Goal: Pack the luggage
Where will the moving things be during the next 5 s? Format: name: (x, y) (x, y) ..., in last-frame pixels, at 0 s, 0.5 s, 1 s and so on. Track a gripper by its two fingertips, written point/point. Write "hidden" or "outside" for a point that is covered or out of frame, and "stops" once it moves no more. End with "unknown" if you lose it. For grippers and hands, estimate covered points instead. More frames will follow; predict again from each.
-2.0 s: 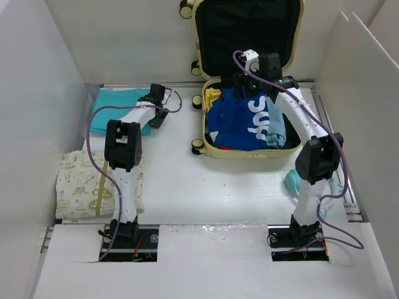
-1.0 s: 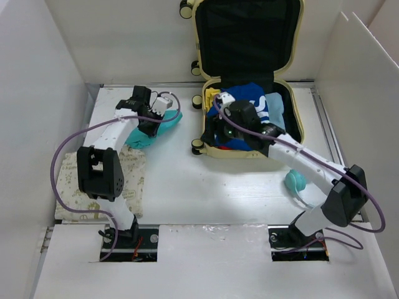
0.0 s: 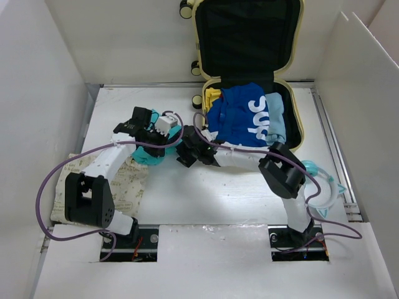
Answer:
teal folded cloth: (155, 142) (153, 143) (150, 146) (144, 143) (182, 123) (222, 115) (240, 113) stops
robot's left gripper: (164, 154)/(165, 155) (164, 155)/(164, 155) (156, 143)/(168, 155) (148, 114)/(163, 125) (137, 118)/(154, 126) (136, 122)/(153, 129) (135, 123)/(152, 130) (131, 125)/(149, 131) (108, 150)/(128, 159) (97, 166)/(120, 175) (70, 173)/(96, 172)
robot's right gripper: (166, 143)/(178, 158) (162, 137)/(171, 150) (166, 143)/(167, 144) (161, 138)/(161, 138) (179, 111)/(179, 111) (253, 104)/(254, 104) (260, 113)/(261, 113) (269, 100)/(286, 100) (230, 105)/(232, 104) (211, 114)/(229, 109) (157, 167)/(173, 161)

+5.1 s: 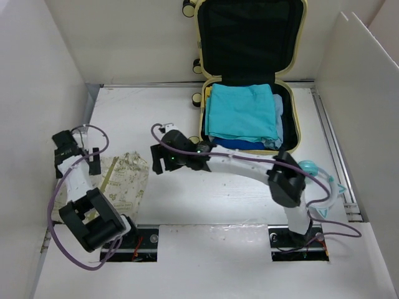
cream patterned garment with olive zipper: (100, 188) (99, 188) (97, 188) (112, 188) (127, 188) (127, 188) (132, 177) (176, 134) (224, 110) (237, 108) (240, 111)
robot's left gripper: (67, 175)/(94, 173) (62, 173)/(89, 171) (65, 173)/(92, 172) (65, 170)/(92, 169) (66, 169)/(93, 169) (67, 169)/(94, 169) (67, 169)/(94, 169) (66, 167)/(93, 167) (65, 165)/(92, 165) (66, 161)/(93, 160) (74, 154)/(101, 154)
robot's right gripper: (154, 168)/(170, 162) (134, 177)/(152, 176) (129, 184)/(137, 186) (149, 180)/(150, 180) (160, 181)/(173, 182) (159, 182)/(159, 182) (152, 163)/(153, 162) (189, 115)/(190, 115) (263, 95)/(264, 95) (281, 107)/(282, 107) (281, 106)/(281, 106)

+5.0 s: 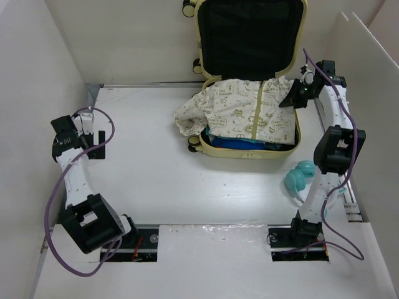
cream patterned garment with olive zipper: (240, 111) (240, 110) (241, 109) (240, 110) (237, 111) (235, 109) (266, 83) (293, 75) (293, 82) (271, 96) (255, 105)
robot's left gripper: (74, 154)/(101, 154) (142, 103)/(162, 118) (203, 100)/(220, 109) (205, 115)/(223, 120) (207, 118)/(208, 118) (206, 112)/(207, 112) (253, 79)/(254, 80) (285, 60)/(286, 61) (304, 61)/(305, 62) (240, 86)/(241, 87) (218, 107)/(219, 108)
robot's right gripper: (281, 106)/(281, 106) (281, 104)/(282, 104) (281, 101)/(281, 101) (278, 100)/(279, 100) (269, 101)/(270, 101) (268, 98)/(269, 98) (307, 76)/(308, 77) (325, 67)/(325, 67) (326, 68)/(327, 69) (290, 88)/(291, 88) (278, 96)/(279, 97)

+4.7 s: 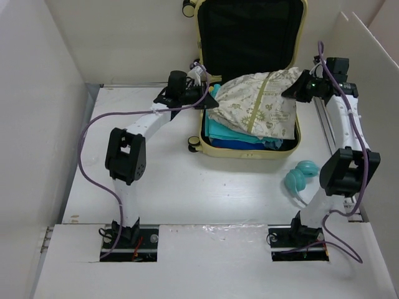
cream patterned garment with olive zipper: (257, 104) (254, 105) (251, 111) (249, 113) (247, 115) stops
robot's left gripper: (219, 104)/(220, 104) (217, 113)/(218, 113) (210, 128)/(221, 130) (202, 100)/(222, 109) (222, 123)/(223, 123) (215, 124)/(227, 130) (200, 89)/(222, 97) (175, 76)/(200, 85) (173, 75)/(199, 84) (171, 75)/(197, 85) (170, 78)/(196, 88)
robot's right gripper: (283, 94)/(283, 94) (279, 92)/(280, 93) (273, 99)/(283, 105) (290, 82)/(306, 87) (273, 101)/(273, 101) (267, 98)/(277, 102) (302, 129)/(320, 143) (290, 152)/(305, 168) (315, 154)/(328, 175) (308, 159)/(314, 181) (304, 165)/(307, 175)

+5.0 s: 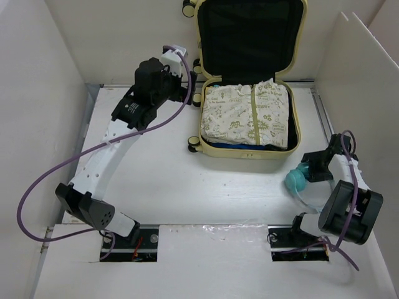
teal folded cloth: (241, 113) (241, 113) (241, 113) (241, 113) (241, 113) (241, 113) (241, 113) (241, 113) (240, 113) (233, 115) (225, 116)
cream patterned garment with olive zipper: (246, 115) (246, 115) (246, 115) (247, 117) (247, 118) (247, 118) (247, 118) (247, 118) (246, 118) (238, 119) (230, 119)
teal cat-ear headphones: (312, 186) (287, 145) (261, 104) (249, 101) (249, 99) (249, 99) (249, 99) (249, 99) (247, 99) (240, 101) (232, 101)
pale yellow suitcase: (247, 78) (247, 78) (247, 78) (247, 78) (247, 78) (247, 78) (247, 78) (247, 78) (246, 79) (239, 79) (230, 80)
robot's left gripper: (170, 78)/(196, 88) (166, 78)/(191, 87) (156, 76)/(181, 84) (153, 77)/(178, 84) (157, 79)/(181, 86) (173, 96)/(192, 105) (191, 101)/(204, 104) (204, 105)/(205, 105) (202, 105)/(204, 105) (192, 106)/(193, 106) (167, 74)/(188, 78)
robot's right gripper: (304, 163)/(307, 178) (313, 145)/(320, 154) (252, 84)/(264, 85) (220, 115)/(238, 112) (255, 78)/(277, 80) (293, 111)/(301, 115) (290, 114)/(298, 117) (293, 108)/(304, 111) (287, 120)/(292, 122) (280, 123)/(281, 123) (273, 122)/(274, 123)

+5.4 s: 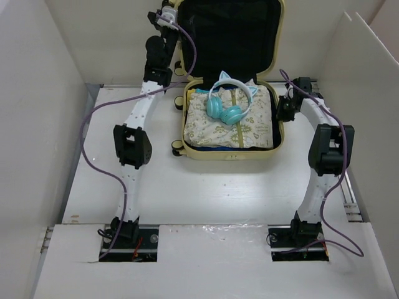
teal cat-ear headphones: (231, 100) (231, 100) (230, 100) (229, 102) (226, 107) hidden hidden hidden hidden hidden hidden
pale yellow suitcase: (228, 79) (228, 79) (230, 84) (233, 98) (227, 113) (225, 118) (225, 118) (225, 118) (225, 117) (221, 118) (214, 126)
robot's left gripper: (168, 11)/(193, 16) (180, 44)/(189, 44) (181, 52)/(183, 53) (184, 78)/(186, 80) (164, 85)/(174, 109) (159, 117)/(161, 146) (149, 78)/(165, 93) (159, 77)/(167, 96) (165, 77)/(172, 95) (163, 84)/(167, 94) (151, 119)/(153, 130)
robot's right gripper: (272, 121)/(272, 121) (271, 120)/(272, 120) (271, 120)/(272, 120) (279, 108)/(289, 115) (310, 110)/(322, 124) (297, 80)/(313, 91) (299, 123)/(315, 137) (287, 141)/(300, 155) (283, 143)/(296, 157) (278, 134)/(290, 145) (241, 90)/(252, 96)

